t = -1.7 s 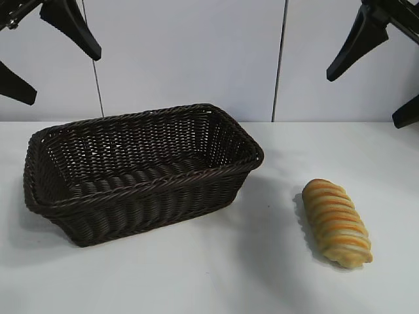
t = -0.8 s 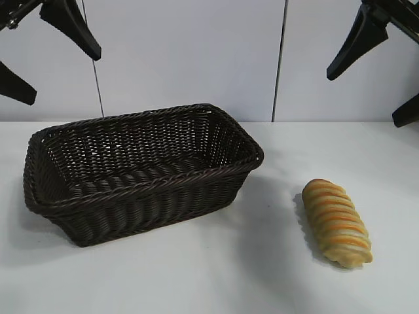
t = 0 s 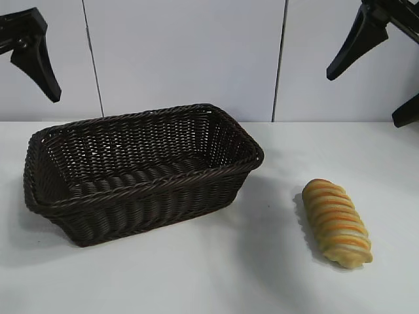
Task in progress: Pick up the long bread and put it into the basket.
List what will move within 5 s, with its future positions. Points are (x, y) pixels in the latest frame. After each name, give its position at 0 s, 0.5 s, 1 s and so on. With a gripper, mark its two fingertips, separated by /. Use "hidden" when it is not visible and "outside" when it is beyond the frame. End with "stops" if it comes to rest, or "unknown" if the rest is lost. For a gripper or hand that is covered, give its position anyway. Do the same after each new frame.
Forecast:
dark wicker basket: (140, 171) (144, 171) (149, 170) (157, 157) (167, 142) (170, 162) (178, 168) stops
left gripper: (56, 101)/(0, 121) (59, 134)/(20, 146) (62, 167)/(40, 171) (69, 160)/(55, 161) (79, 129)/(66, 129) (92, 144)/(71, 146) (113, 151)/(68, 160) outside outside outside outside

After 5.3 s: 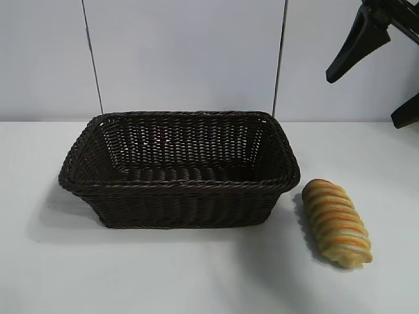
right gripper: (329, 81)/(394, 127) (329, 82)/(394, 126) (329, 82)/(394, 126) (329, 82)/(394, 126) (333, 88)/(398, 127) (358, 125)/(418, 143) (367, 164)/(418, 179) (362, 174)/(418, 196) (345, 200)/(412, 228) (322, 200)/(387, 221) (318, 206)/(382, 222)

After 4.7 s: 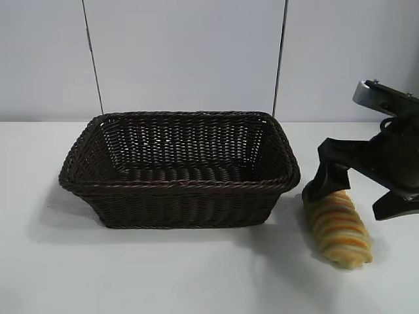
long striped bread: (336, 223) (336, 223) (339, 223) (343, 201) (356, 155) (317, 96) (241, 102) (200, 129) (196, 147) (198, 161) (202, 176)
right gripper: (312, 201)/(376, 218) (322, 210)/(387, 225) (339, 223)/(377, 231) (350, 204)/(370, 206) (361, 155)/(381, 155) (325, 94)/(342, 94) (256, 101)/(268, 98) (219, 130)/(227, 123) (214, 148)/(223, 141) (205, 122)/(233, 115) (195, 84)/(248, 76)

